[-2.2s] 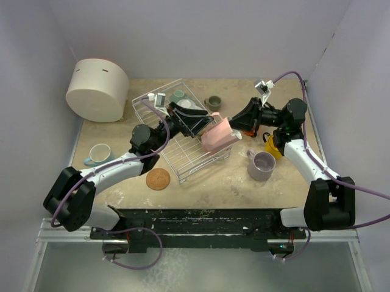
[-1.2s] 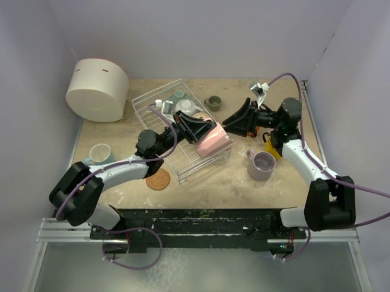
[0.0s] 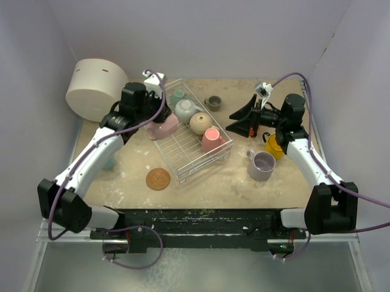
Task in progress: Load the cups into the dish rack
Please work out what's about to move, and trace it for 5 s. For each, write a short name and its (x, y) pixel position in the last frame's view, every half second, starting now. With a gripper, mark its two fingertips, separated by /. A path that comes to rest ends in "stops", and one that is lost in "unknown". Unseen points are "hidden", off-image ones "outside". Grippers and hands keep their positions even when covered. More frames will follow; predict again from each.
robot's left gripper: (168, 110)/(171, 111) (167, 112)/(169, 114) (172, 119)/(172, 122) (173, 123)/(173, 126) (174, 125)/(173, 128) (178, 121)/(178, 128) (175, 102)/(184, 120) (181, 111)/(195, 112) (195, 117)/(212, 108) (198, 107)/(214, 96) (211, 107)/(228, 97)

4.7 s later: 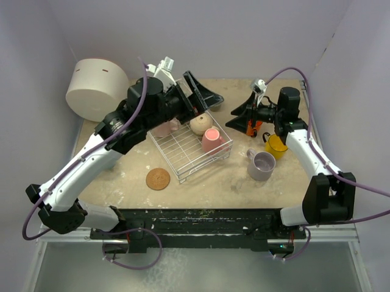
robot's left gripper: (205, 109)/(222, 98) (210, 105)/(227, 95) (211, 104)/(229, 94) (212, 101)/(230, 91) (216, 103)/(236, 95) (196, 93)/(216, 84) (195, 92)/(216, 83) (153, 85)/(178, 88) (119, 114)/(140, 116) (111, 129)/(134, 131) (109, 128)/(134, 131)
robot's right gripper: (226, 123)/(231, 113) (226, 123)/(231, 112) (226, 123)/(231, 112) (226, 123)/(231, 112) (226, 123)/(231, 112) (226, 123)/(231, 112) (226, 123)/(231, 112) (202, 117)/(207, 102) (187, 129)/(187, 109) (173, 125)/(172, 113) (172, 125)/(171, 115)

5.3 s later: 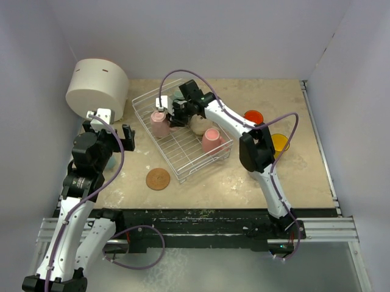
pale pink faceted mug: (161, 124) (158, 122) (159, 114) (160, 108) (162, 103) stops
robot's right gripper: (170, 127)/(170, 123) (168, 123)/(168, 121) (165, 113)/(166, 111) (158, 113)/(160, 112) (168, 107)/(169, 106) (165, 106)/(171, 103) (157, 92)/(163, 87) (153, 113)/(153, 113) (164, 106)/(164, 106) (166, 104)/(166, 104) (159, 103)/(161, 99)

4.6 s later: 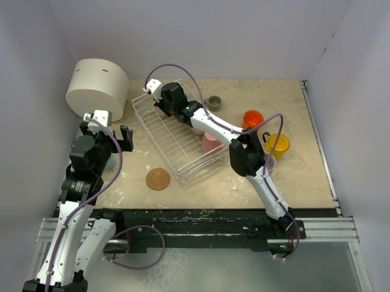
light blue mug: (101, 156) (101, 156) (101, 156) (101, 156) (102, 156) (104, 156) (105, 155) (107, 153) (113, 144) (127, 138) (143, 133)
robot's left gripper: (107, 128)/(132, 130) (103, 129)/(129, 131) (105, 129)/(128, 130) (112, 140)/(125, 139) (109, 146)/(116, 145) (111, 147)/(114, 146) (114, 147)/(118, 146) (117, 148)/(117, 148) (118, 139)/(118, 139) (130, 136)/(130, 136) (138, 130)/(138, 130)
robot's right gripper: (165, 105)/(166, 105) (160, 105)/(163, 100) (204, 127)/(205, 121) (212, 124)/(214, 116) (211, 125)/(213, 117) (211, 126)/(212, 118) (211, 126)/(212, 118) (211, 126)/(212, 118) (210, 129)/(211, 121) (209, 133)/(210, 125) (209, 140)/(209, 127)

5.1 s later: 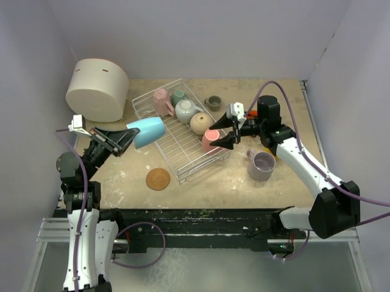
light blue mug: (147, 131) (147, 129) (155, 129) (177, 128) (197, 126) (215, 130) (216, 129) (214, 132) (212, 134) (210, 134) (203, 124)
robot's left gripper: (137, 128)/(137, 128) (136, 127)/(136, 127) (141, 125)/(141, 125) (168, 122)/(168, 122) (187, 122)/(187, 122) (205, 125)/(205, 125) (205, 124)/(205, 124) (203, 125)/(202, 124) (194, 130)/(189, 125) (166, 131)/(168, 127) (133, 121)/(154, 120)
robot's right gripper: (210, 143)/(209, 129) (210, 149)/(208, 133) (209, 149)/(207, 132) (209, 149)/(207, 133) (207, 145)/(209, 127) (208, 142)/(210, 124) (210, 135)/(211, 131) (210, 136)/(210, 133) (209, 140)/(209, 138) (209, 140)/(209, 138) (208, 132)/(208, 131)

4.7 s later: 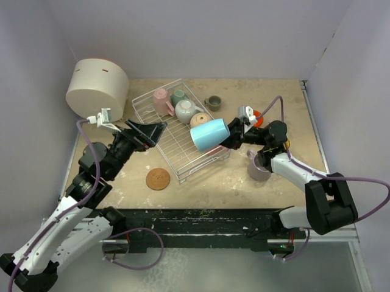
light blue mug: (210, 134) (198, 114) (173, 110) (159, 109) (154, 109) (152, 111) (153, 113) stops
robot's left gripper: (153, 126)/(165, 122) (123, 125)/(148, 126) (111, 134)/(136, 135) (106, 135)/(131, 134) (102, 135)/(128, 134) stops
robot's right gripper: (209, 138)/(209, 136) (206, 121)/(206, 119) (182, 115)/(183, 114) (167, 115)/(168, 114) (164, 117)/(165, 116) (164, 118)/(165, 118) (165, 119)/(167, 118) (163, 118)/(165, 117) (163, 115)/(164, 114) stops

